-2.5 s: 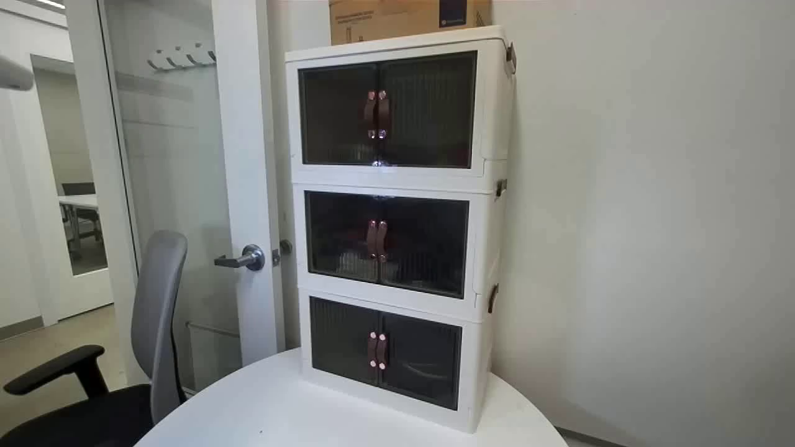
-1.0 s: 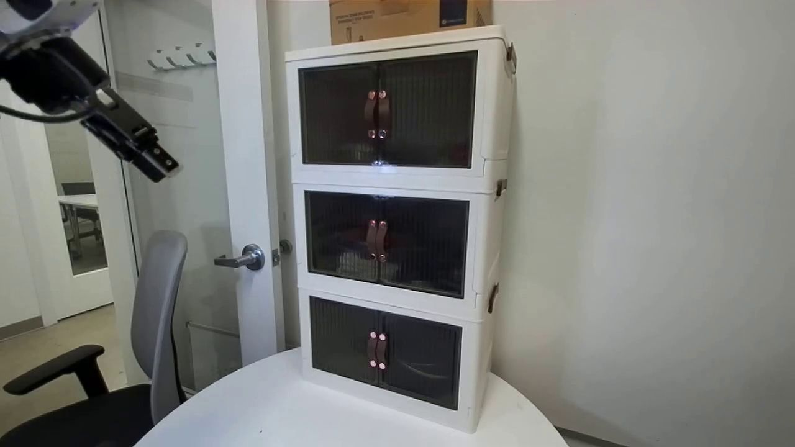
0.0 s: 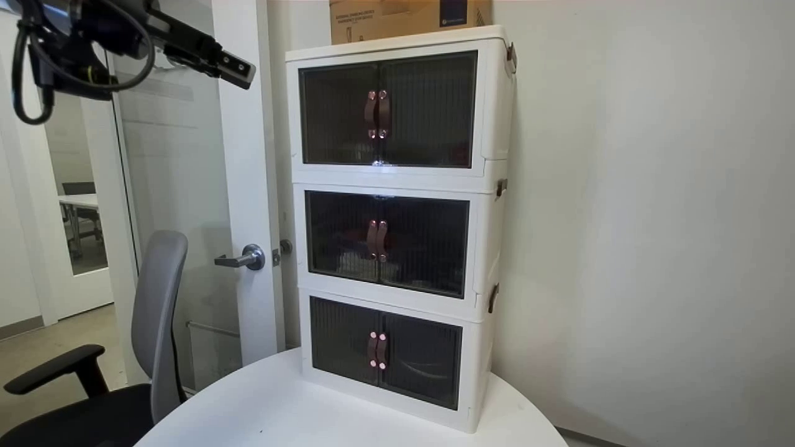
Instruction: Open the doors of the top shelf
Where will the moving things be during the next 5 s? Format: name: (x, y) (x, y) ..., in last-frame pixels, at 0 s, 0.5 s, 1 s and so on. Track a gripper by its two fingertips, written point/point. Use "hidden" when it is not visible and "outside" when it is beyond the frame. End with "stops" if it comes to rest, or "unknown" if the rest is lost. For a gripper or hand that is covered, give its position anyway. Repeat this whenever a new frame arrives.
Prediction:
gripper: (255, 73)/(251, 82) (233, 91)/(254, 98) (235, 110)/(265, 105) (303, 139)/(315, 131) (334, 127)/(337, 121) (361, 130)/(361, 125) (371, 124)/(367, 121) (369, 113)/(367, 112) (381, 109)/(381, 109) (376, 110)/(379, 110) (350, 101)/(362, 106)

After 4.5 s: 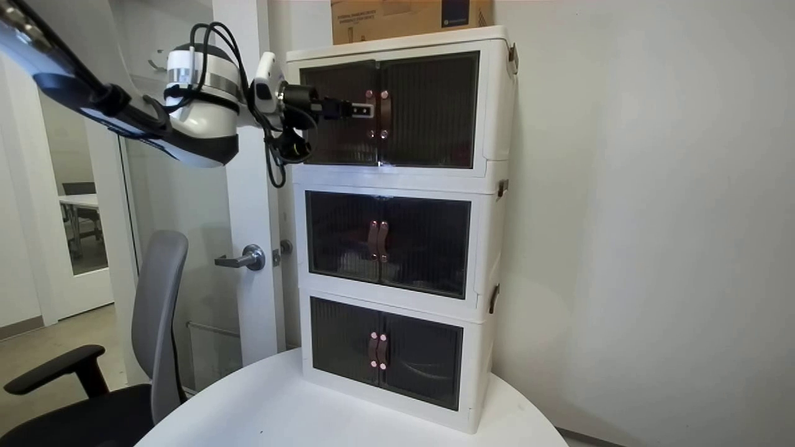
dark translucent cabinet door with brown handle: (338, 113) (328, 111) (312, 109) (295, 108) (299, 108) (293, 108) stops
gripper: (375, 109)/(379, 110) (349, 100)/(360, 106) (319, 97)/(334, 105) (272, 116)/(288, 117) (225, 152)/(233, 147) (216, 166)/(219, 157) (231, 156)/(227, 144) (235, 166)/(227, 156) (197, 142)/(180, 146) (269, 80)/(239, 82) (348, 82)/(318, 69)

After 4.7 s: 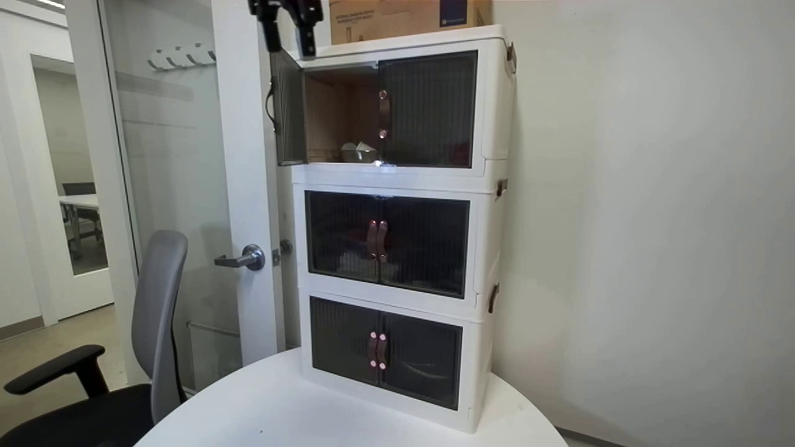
gripper: (311, 62)/(280, 56) (363, 114)/(335, 99) (362, 109)/(334, 95) (362, 109)/(334, 95) (362, 109)/(334, 95) (362, 110)/(334, 95) (341, 93)/(312, 75) (353, 100)/(318, 86) (381, 110)/(345, 98) (383, 118)/(344, 103) (377, 117)/(333, 102)

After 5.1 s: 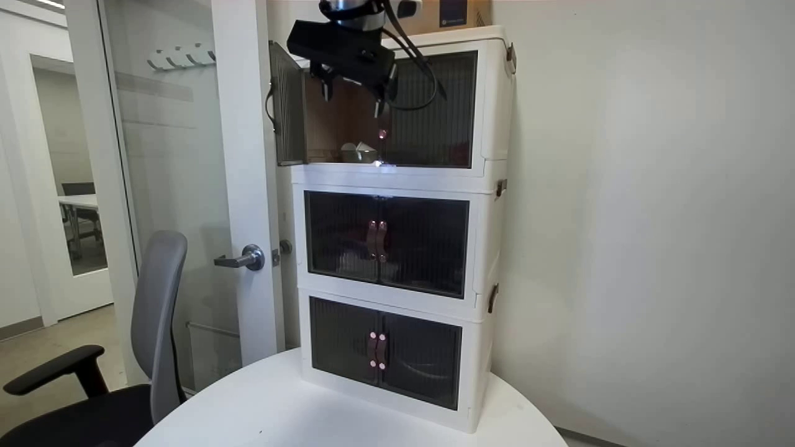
gripper: (377, 117)/(333, 103) (387, 118)/(342, 107) (399, 125)/(357, 113) (390, 117)/(349, 103) (389, 116)/(347, 102) (382, 128)/(342, 115) (368, 151)/(327, 135) (387, 138)/(345, 124) (400, 115)/(359, 101) (391, 120)/(351, 103) (382, 125)/(343, 107)

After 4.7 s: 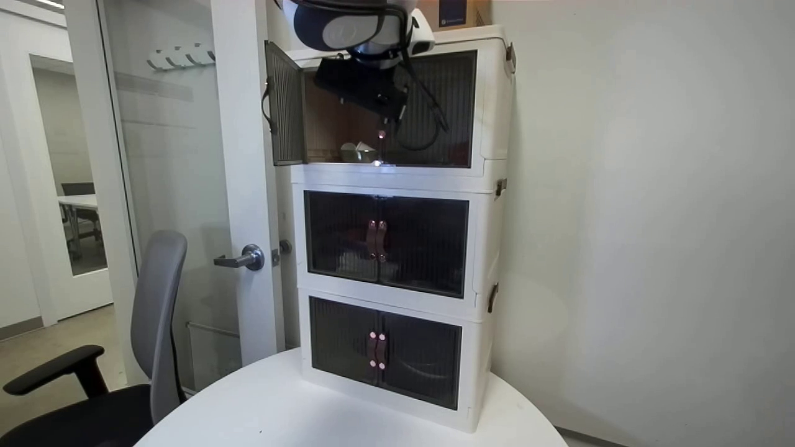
dark translucent cabinet door with brown handle: (426, 110) (424, 110) (423, 109) (420, 109) (421, 108) (428, 104) (435, 102) (441, 101) (445, 100) stops
gripper: (387, 123)/(348, 105) (380, 126)/(340, 109) (373, 124)/(330, 109) (367, 123)/(323, 106) (371, 116)/(324, 94) (386, 106)/(334, 80) (435, 100)/(375, 73) (464, 78)/(402, 61) (481, 57)/(421, 58) outside outside/(230, 11)

